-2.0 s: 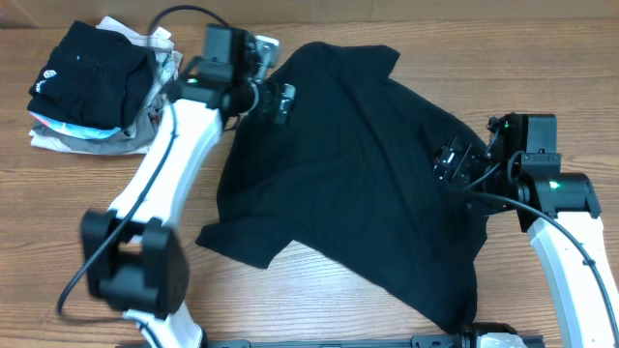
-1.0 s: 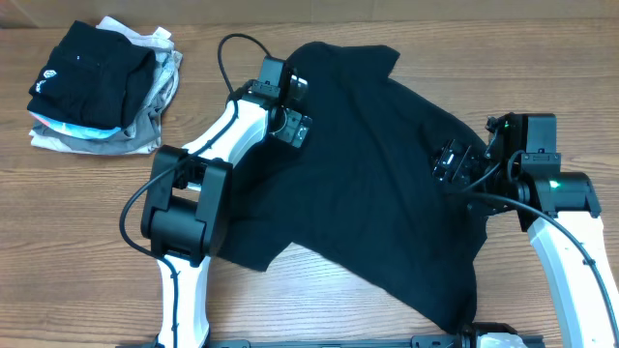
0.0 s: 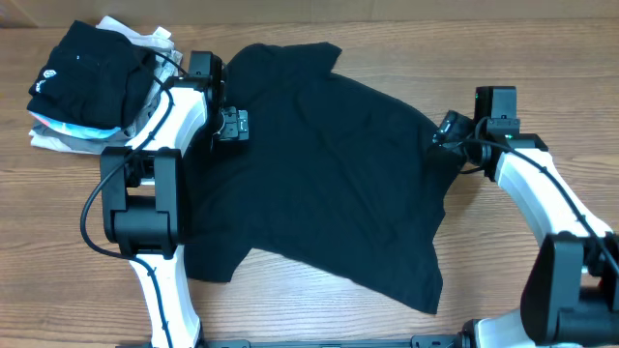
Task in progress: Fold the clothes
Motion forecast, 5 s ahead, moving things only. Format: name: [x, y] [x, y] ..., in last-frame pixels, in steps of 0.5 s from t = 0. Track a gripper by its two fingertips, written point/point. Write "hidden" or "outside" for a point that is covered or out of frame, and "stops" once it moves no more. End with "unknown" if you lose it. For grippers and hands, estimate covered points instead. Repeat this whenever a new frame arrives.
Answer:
black t-shirt: [309, 173] [309, 173] [310, 173] [312, 173] [319, 171] stops
robot's left gripper: [202, 143]/[241, 138] [203, 142]/[242, 137] [203, 142]/[243, 137] [203, 141]/[243, 137] [205, 141]/[243, 137] [204, 140]/[245, 135] [199, 125]/[242, 124] [171, 101]/[223, 95] [136, 139]/[199, 123] [136, 223]/[184, 185] [172, 258]/[191, 214]
robot's right gripper: [445, 130]/[478, 147] [460, 137]/[481, 153] [460, 142]/[473, 152] [473, 126]/[473, 127] [483, 102]/[483, 102] [495, 101]/[511, 116] [510, 74]/[543, 105] [509, 114]/[551, 144] [493, 204]/[535, 247] [467, 220]/[509, 262] [432, 219]/[478, 252]

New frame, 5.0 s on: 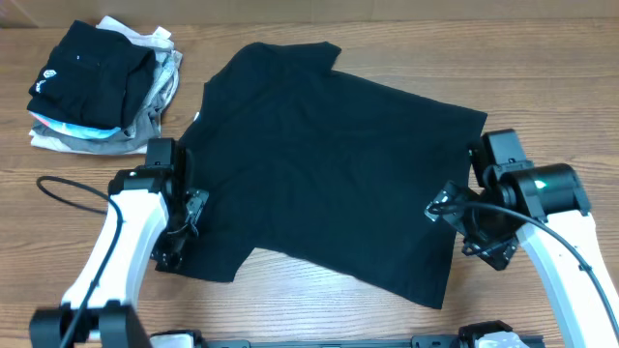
robot's left gripper: [172, 258]/[191, 214] [169, 281]/[179, 245] [158, 255]/[167, 240] [158, 272]/[171, 256] [161, 270]/[173, 254] [170, 260]/[170, 260] [170, 259]/[170, 259] [169, 256]/[170, 255] [169, 256]/[170, 255] [169, 255]/[170, 255] [162, 225]/[162, 224]
robot's right gripper: [432, 219]/[478, 252] [429, 212]/[468, 243] [428, 235]/[455, 259] [424, 243]/[453, 271] [423, 237]/[451, 266] [425, 240]/[453, 269] [428, 270]/[447, 299] [426, 291]/[441, 319] [424, 289]/[438, 318] [429, 301]/[429, 301] [444, 284]/[444, 284]

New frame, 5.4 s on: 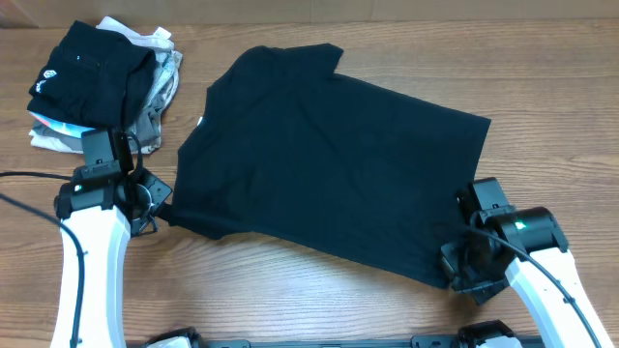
black t-shirt: [329, 163] [327, 165] [327, 159] [327, 154] stops
robot's left gripper: [149, 205]/[149, 205] [139, 197]/[139, 197] [161, 145]/[161, 145] [178, 117]/[178, 117] [197, 106]/[198, 106] [203, 106]/[203, 106] [186, 115]/[221, 92] [172, 93]/[218, 82] outside outside/[291, 3] [275, 30]/[315, 36]
robot's right gripper: [455, 282]/[455, 282] [457, 284]/[457, 284] [451, 248]/[452, 249] [454, 223]/[454, 223] [452, 210]/[452, 210] [460, 207]/[461, 207] [444, 185]/[478, 220] [452, 139]/[498, 171] [463, 108]/[510, 138] [460, 104]/[507, 129] [459, 106]/[506, 130]

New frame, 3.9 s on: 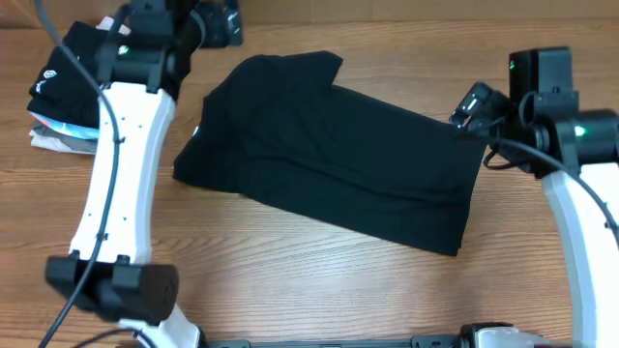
robot's left gripper: [179, 8]/[236, 6] outside/[286, 1] [273, 25]/[315, 30] [290, 49]/[314, 59] [299, 55]/[311, 62] [306, 63]/[306, 64] [299, 51]/[299, 51] [286, 83]/[286, 83] [276, 117]/[276, 118] [272, 95]/[284, 97] [261, 56]/[287, 61]
robot's right gripper: [463, 111]/[510, 142] [460, 105]/[507, 130] stops

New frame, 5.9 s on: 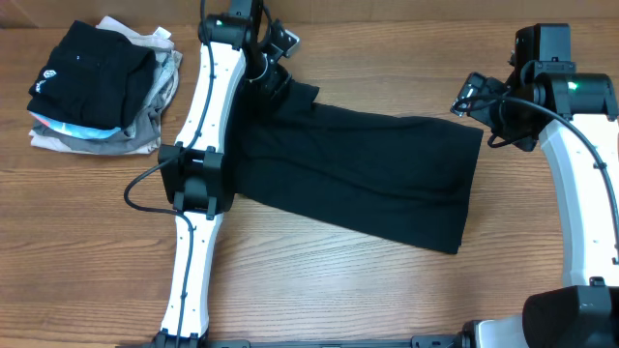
robot's left gripper: [267, 80]/[285, 92] [271, 88]/[271, 88] [257, 90]/[257, 90] [262, 116]/[262, 116] [234, 131]/[266, 136] [241, 71]/[282, 80] [273, 90]/[302, 109] [289, 96]/[302, 110] [285, 117]/[285, 117] [275, 123]/[275, 123] [311, 143]/[311, 143]
robot's right gripper: [458, 106]/[505, 130] [458, 105]/[505, 129] [458, 105]/[505, 129] [458, 106]/[505, 129] [458, 106]/[505, 130] [458, 103]/[505, 126] [458, 104]/[505, 128] [458, 106]/[505, 130] [457, 109]/[505, 132] [457, 109]/[505, 132] [447, 110]/[493, 132]

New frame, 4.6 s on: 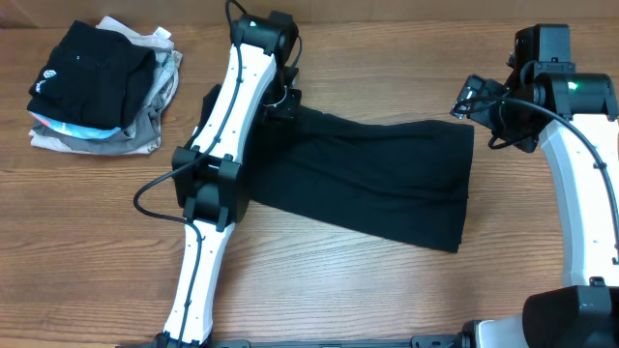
robot's left gripper: [279, 129]/[279, 129] [312, 145]/[312, 145] [293, 138]/[294, 138] [315, 148]/[334, 151] [300, 132]/[328, 134] [255, 81]/[303, 85] [272, 88]/[307, 88] [286, 106]/[314, 107] [295, 111]/[298, 111] [285, 123]/[285, 123] [277, 113]/[307, 112]
robot's right gripper: [457, 109]/[505, 131] [442, 110]/[486, 131] [451, 112]/[489, 135] [455, 112]/[491, 139] [461, 107]/[494, 137] [458, 104]/[491, 134] [458, 105]/[491, 135] [457, 107]/[491, 137] stops

